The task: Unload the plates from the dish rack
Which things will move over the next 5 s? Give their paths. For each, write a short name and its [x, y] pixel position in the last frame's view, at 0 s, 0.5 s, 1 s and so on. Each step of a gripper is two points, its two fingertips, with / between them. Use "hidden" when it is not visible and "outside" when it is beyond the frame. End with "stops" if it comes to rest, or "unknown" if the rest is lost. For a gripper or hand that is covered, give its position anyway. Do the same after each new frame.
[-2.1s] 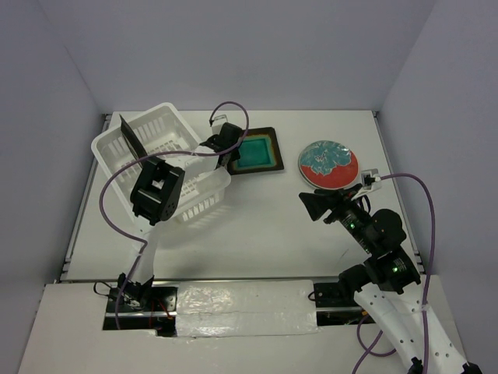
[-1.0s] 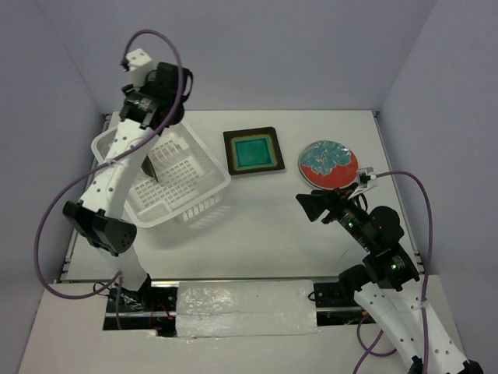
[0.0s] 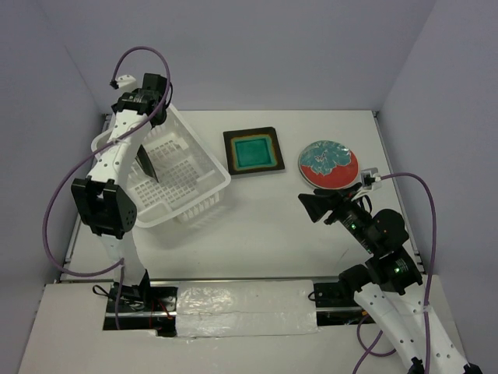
square amber plate with dark rim: [138, 150] [138, 150] [138, 150] [136, 149] [135, 140] [128, 124] [202, 122] [242, 163] [246, 169] [250, 171] [251, 165]
robot's left gripper: [124, 134]/[134, 129] [128, 139]/[137, 135] [127, 141]/[131, 139] [126, 139]/[129, 139] [120, 132]/[123, 131] [104, 119]/[107, 118] [177, 119]/[179, 118] [214, 152]/[217, 152] [220, 160]/[222, 161] [223, 163]/[226, 164] [207, 156]/[225, 157]
robot's right gripper: [299, 193]/[314, 189] [299, 194]/[314, 189] [300, 194]/[314, 189] [300, 194]/[314, 189] [299, 194]/[313, 189] [295, 193]/[309, 189] [282, 194]/[297, 186] [277, 184]/[287, 175] [273, 178]/[282, 173] [268, 174]/[269, 174] [267, 166]/[269, 166]

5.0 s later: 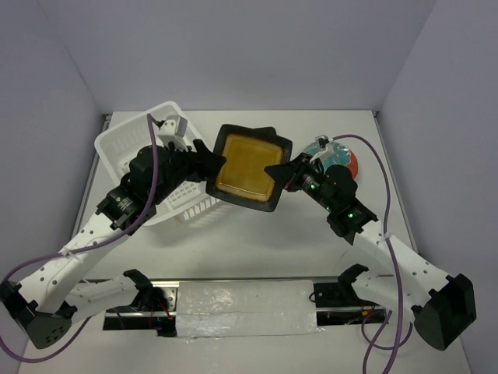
square amber plate with dark rim: [248, 168] [290, 128] [285, 122] [278, 130] [264, 137] [257, 139] [255, 141] [254, 142] stops
robot's left gripper: [207, 156]/[225, 158] [195, 155]/[217, 156] [208, 177]/[233, 180] [197, 187]/[223, 191] stops
robot's right gripper: [267, 166]/[269, 166] [313, 121]/[315, 123] [300, 119]/[302, 120] [289, 127]/[290, 128] [272, 136]/[274, 137] [268, 134]/[270, 135] [267, 137]/[269, 138] [264, 140]/[266, 140] [264, 140]/[266, 141] [262, 137]/[269, 141] [263, 138]/[273, 142]

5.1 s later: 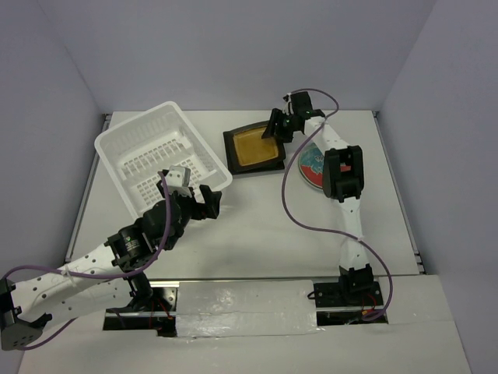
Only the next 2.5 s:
robot's right gripper: [262, 138]/[273, 142] [266, 139]/[279, 141] [273, 141]/[286, 143] [273, 136]/[290, 138] [277, 142]/[301, 145] [293, 177]/[317, 176]

